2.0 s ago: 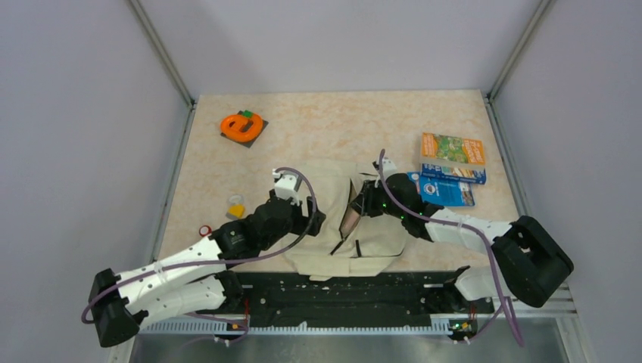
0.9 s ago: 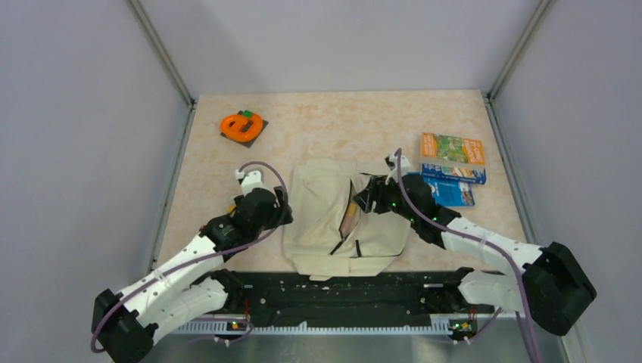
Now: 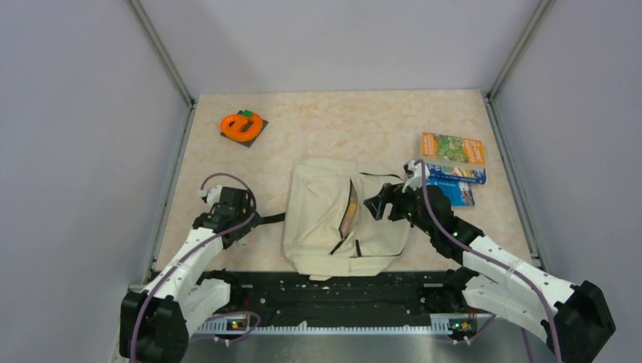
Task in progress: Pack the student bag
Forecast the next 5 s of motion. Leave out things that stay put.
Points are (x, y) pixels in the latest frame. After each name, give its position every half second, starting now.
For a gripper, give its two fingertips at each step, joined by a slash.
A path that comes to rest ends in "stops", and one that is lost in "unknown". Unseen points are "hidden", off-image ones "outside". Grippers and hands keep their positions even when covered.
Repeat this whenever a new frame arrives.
pink and white eraser: (242, 239) (242, 239) (242, 239) hidden (313, 206) (329, 213) (336, 214) (339, 214) (349, 216) stops
robot's left gripper: (233, 238)/(255, 221) (240, 238)/(255, 226) (244, 236)/(253, 229) (254, 220)/(264, 214) (300, 210)/(310, 212) (320, 217)/(329, 222) (331, 220)/(339, 226) (329, 216)/(340, 224) (309, 206)/(335, 216) (304, 211)/(327, 218) (313, 212)/(328, 217)
robot's right gripper: (366, 200)/(386, 196) (365, 201)/(385, 198) (365, 202)/(385, 198) (362, 204)/(381, 200) (346, 214)/(361, 209) (333, 210)/(344, 206) (330, 214)/(337, 212) (333, 211)/(336, 211) (354, 205)/(358, 205) (358, 209)/(362, 209) (352, 209)/(356, 209)

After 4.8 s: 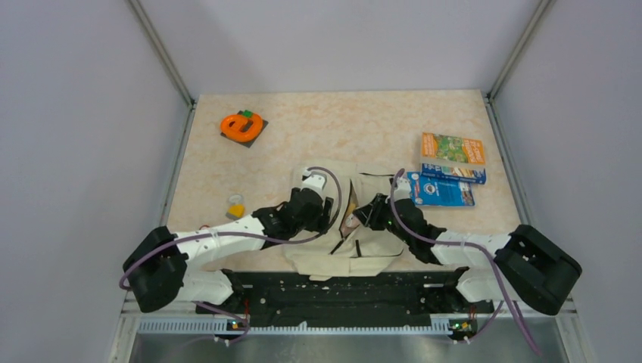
pink and white eraser: (352, 221) (347, 216) hidden (336, 210) hidden hidden hidden hidden hidden hidden hidden
robot's left gripper: (308, 213)/(328, 219) (322, 214)/(324, 214) (322, 210)/(322, 210) (315, 206)/(315, 206) (313, 205)/(313, 205) (313, 205)/(313, 205) (304, 203)/(314, 205) (249, 206)/(274, 196) (226, 223)/(245, 204) stops
robot's right gripper: (355, 210)/(360, 211) (344, 206)/(348, 206) (330, 203)/(334, 204) (332, 205)/(345, 205) (341, 208)/(350, 207) (329, 211)/(333, 210) (324, 211)/(333, 209) (351, 200)/(372, 197) (360, 198)/(382, 194) stops

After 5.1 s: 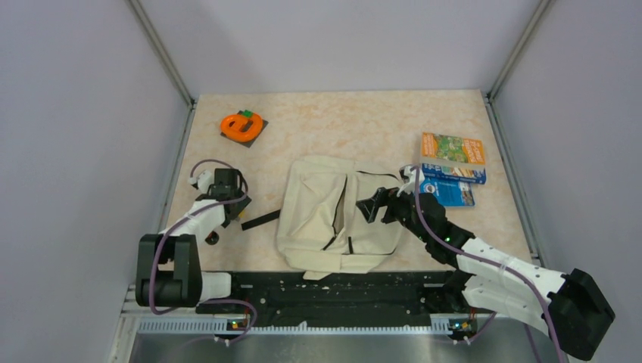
small yellow sharpener: (240, 213) (243, 216) hidden (330, 225) (344, 226) (344, 218) (354, 211) (349, 215) (338, 213) (339, 219) (333, 214)
robot's left gripper: (229, 219)/(242, 204) (234, 222)/(246, 210) (270, 211)/(287, 209) (320, 221)/(333, 233) (332, 222)/(345, 237) (325, 211)/(345, 229) (290, 208)/(315, 211) (297, 213)/(317, 215) (304, 213)/(313, 214) stops
robot's right gripper: (358, 201)/(379, 196) (358, 202)/(379, 197) (353, 208)/(372, 202) (335, 225)/(346, 220) (333, 228)/(338, 226) (340, 217)/(341, 217) (354, 208)/(357, 208) (348, 209)/(350, 210) (334, 208)/(337, 208) (335, 213)/(337, 213) (322, 214)/(324, 214)

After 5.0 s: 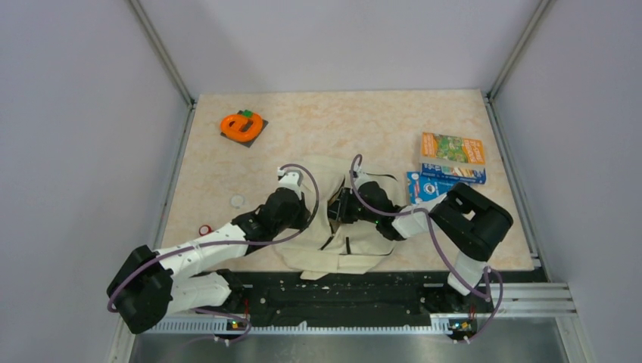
robot's left gripper: (309, 214)/(309, 214) (308, 214)/(308, 214) (282, 209)/(304, 210) (239, 202)/(260, 194) (237, 201)/(253, 196) (241, 198)/(249, 195) (249, 199)/(251, 199) (293, 195)/(295, 195) (336, 225)/(338, 226) (347, 230)/(348, 231) (343, 222)/(355, 233)
robot's right gripper: (322, 214)/(324, 214) (326, 214)/(336, 214) (342, 209)/(359, 206) (355, 209)/(373, 207) (357, 212)/(374, 209) (357, 212)/(373, 210) (355, 213)/(371, 211) (353, 209)/(368, 209) (342, 215)/(349, 215) stops

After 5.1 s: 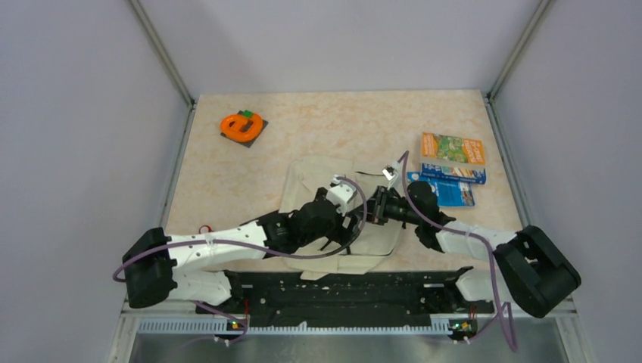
small clear tape roll: hidden (354, 217) (346, 217) (337, 212) hidden hidden hidden hidden hidden hidden hidden
red and black stamp: (209, 235) (209, 235) (209, 235) (209, 235) (209, 235) hidden (209, 235) (209, 235) (210, 234) (216, 228) (244, 213)
robot's left gripper: (335, 212)/(357, 228) (295, 206)/(321, 211) (296, 212)/(314, 214) (308, 215)/(309, 215) (310, 215)/(310, 215) (290, 210)/(312, 211) (224, 200)/(247, 183) (187, 241)/(199, 214) (201, 241)/(210, 221) (205, 232)/(210, 221) (227, 204)/(234, 196)
robot's right gripper: (348, 213)/(349, 213) (358, 206)/(358, 206) (347, 211)/(348, 211) (334, 209)/(334, 209) (323, 209)/(326, 210) (330, 204)/(342, 205) (350, 201)/(369, 200) (362, 202)/(382, 201) (362, 202)/(381, 201) (362, 202)/(380, 201) (354, 200)/(370, 192)

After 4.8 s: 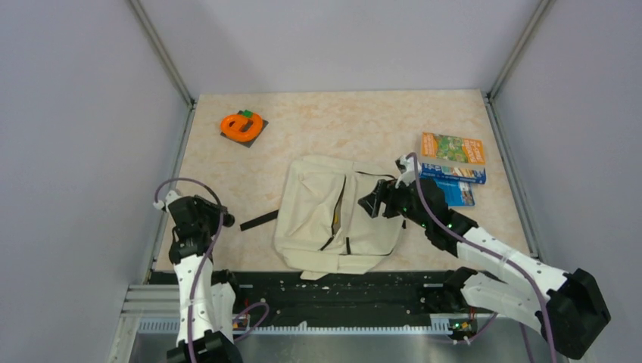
red and black stamp: (224, 218) (285, 205) (316, 221) (332, 230) (334, 230) (340, 222) (358, 214) (371, 214) (364, 213) hidden hidden
robot's left gripper: (218, 218)/(224, 208) (285, 198)/(293, 196) (328, 221)/(334, 223) (337, 222)/(342, 223) (339, 221)/(344, 223) (329, 216)/(344, 221) (305, 208)/(330, 213) (308, 210)/(336, 217) (307, 211)/(331, 218) (320, 215)/(321, 215) (321, 217)/(321, 217)
robot's right gripper: (360, 200)/(377, 196) (338, 226)/(347, 210) (334, 239)/(340, 217) (330, 243)/(336, 221) (329, 238)/(332, 226) (330, 233)/(334, 224) (359, 221)/(368, 218) (366, 227)/(375, 224) (361, 229)/(370, 226) (344, 231)/(352, 229) (335, 232)/(342, 231)

